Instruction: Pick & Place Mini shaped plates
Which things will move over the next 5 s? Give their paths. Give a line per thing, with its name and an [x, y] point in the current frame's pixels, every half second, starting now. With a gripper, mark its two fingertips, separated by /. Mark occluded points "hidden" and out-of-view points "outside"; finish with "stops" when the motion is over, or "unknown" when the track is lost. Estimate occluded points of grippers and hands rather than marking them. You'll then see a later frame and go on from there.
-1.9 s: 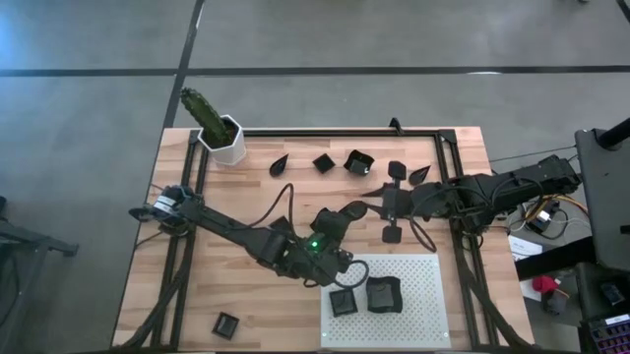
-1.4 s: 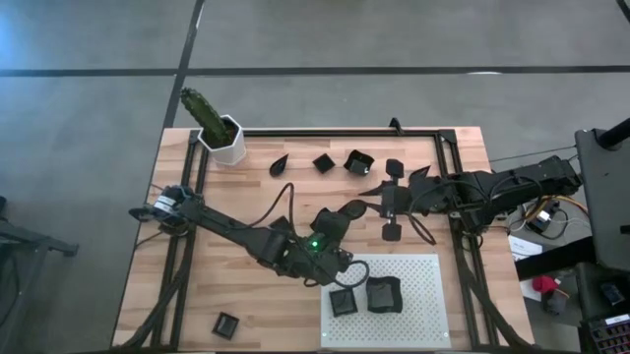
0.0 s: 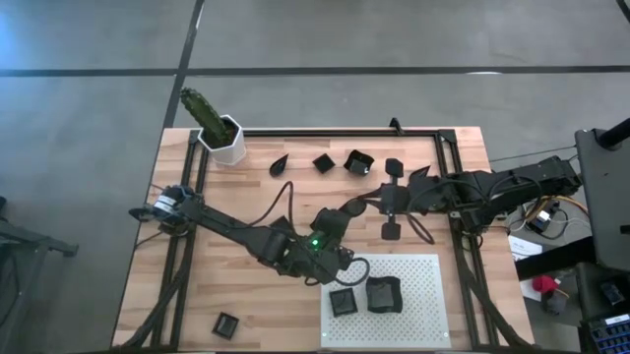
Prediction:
black teardrop dish: [351, 208] [356, 202] [384, 196] [423, 233] [434, 273] [430, 297] [427, 303] [424, 300] stops
robot's left gripper: [351, 213]/[350, 214] [351, 216]/[350, 220] [350, 220]/[349, 225] [349, 218]/[351, 225] [339, 209]/[343, 216] [337, 210]/[341, 216] [338, 211]/[342, 218] [338, 211]/[342, 218] [337, 211]/[341, 218] [317, 204]/[322, 211] [285, 210]/[290, 214]
robot's right gripper: [359, 198]/[359, 198] [364, 191]/[364, 191] [393, 186]/[393, 186] [426, 221]/[426, 221] [432, 260]/[431, 260] [422, 288]/[422, 288] [422, 289]/[422, 289] [418, 285]/[416, 283] [422, 287]/[416, 280] [430, 284]/[423, 277] [428, 264]/[424, 258]

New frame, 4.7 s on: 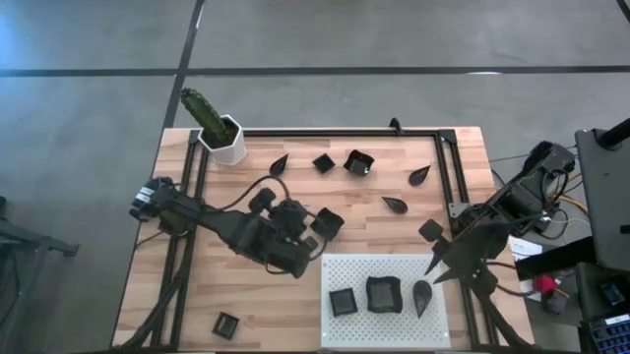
robot's left gripper: [300, 204]/[305, 210] [276, 209]/[281, 213] [276, 213]/[281, 216] [286, 214]/[291, 217] [285, 219]/[290, 222] [284, 218]/[289, 221] [277, 218]/[283, 221] [269, 218]/[274, 221] stops
robot's right gripper: [434, 282]/[427, 275] [429, 252]/[425, 246] [436, 242]/[433, 237] [435, 244]/[431, 237] stops

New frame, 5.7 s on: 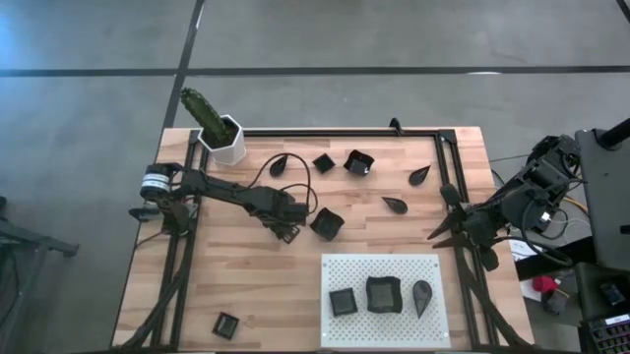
small black square dish: [282, 227] [282, 227] [282, 227] [286, 222] [292, 211] [304, 217] [311, 220] [316, 227] [323, 258] [332, 279] [339, 290]
robot's left gripper: [273, 219]/[277, 223] [276, 216]/[280, 220] [277, 219]/[277, 220] [284, 214]/[284, 214] [290, 200]/[290, 200] [303, 208]/[303, 208] [314, 201]/[314, 201] [314, 215]/[314, 215] [323, 251]/[323, 251] [331, 271]/[331, 271] [342, 281]/[342, 281]

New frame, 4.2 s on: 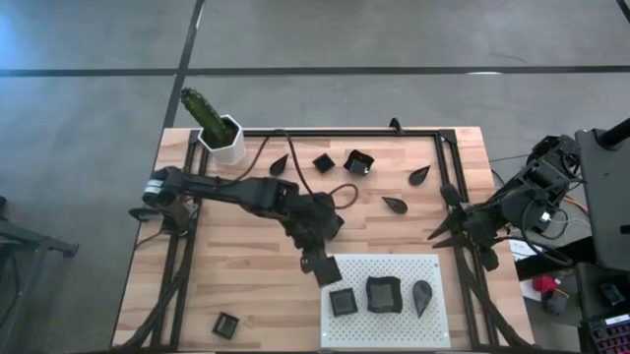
small black square dish: [327, 271] [335, 284] [343, 294] [342, 298] stops
robot's left gripper: [325, 261]/[325, 261] [334, 273]/[334, 273] [342, 283]/[342, 283] [342, 287]/[342, 287] [342, 288]/[342, 288] [342, 282]/[343, 286] [341, 239]/[341, 242] [322, 202]/[322, 202] [314, 202]/[314, 202] [312, 204]/[312, 204] [307, 194]/[307, 194]
robot's right gripper: [432, 247]/[428, 240] [432, 246]/[429, 241] [432, 246]/[429, 240] [432, 246]/[429, 241] [432, 247]/[428, 240] [432, 246]/[429, 241] [432, 247]/[428, 241] [422, 231]/[421, 227] [413, 184]/[414, 182] [399, 158]/[400, 156] [394, 154]/[395, 152]

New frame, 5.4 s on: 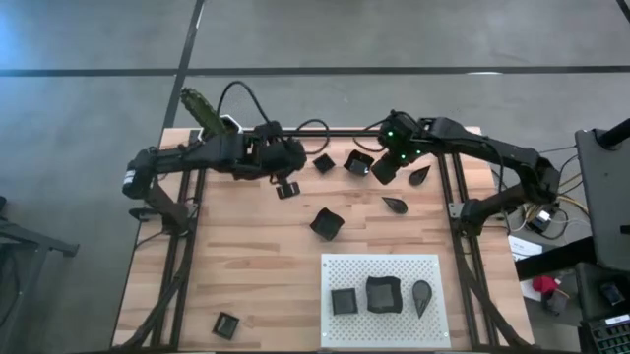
black wavy square bowl: [358, 163] [358, 163] [358, 163] [358, 163] [358, 163] [360, 163] [358, 165] [358, 163] [366, 163] [391, 172] [400, 215]
robot's left gripper: [294, 158]/[294, 158] [291, 142]/[291, 142] [288, 135]/[288, 135] [288, 135]/[288, 135] [288, 135]/[288, 135] [288, 135]/[288, 135] [288, 136]/[288, 136] [288, 136]/[288, 136] [290, 139]/[290, 139] [295, 153]/[295, 153] [296, 154]/[296, 154]
robot's right gripper: [384, 165]/[386, 163] [378, 173]/[384, 170] [369, 177]/[375, 175] [374, 170]/[379, 171] [370, 170]/[374, 171] [367, 169]/[370, 170] [367, 169]/[369, 169] [368, 163]/[368, 163] [377, 160]/[377, 160] [401, 161]/[401, 161] [403, 199]/[403, 199]

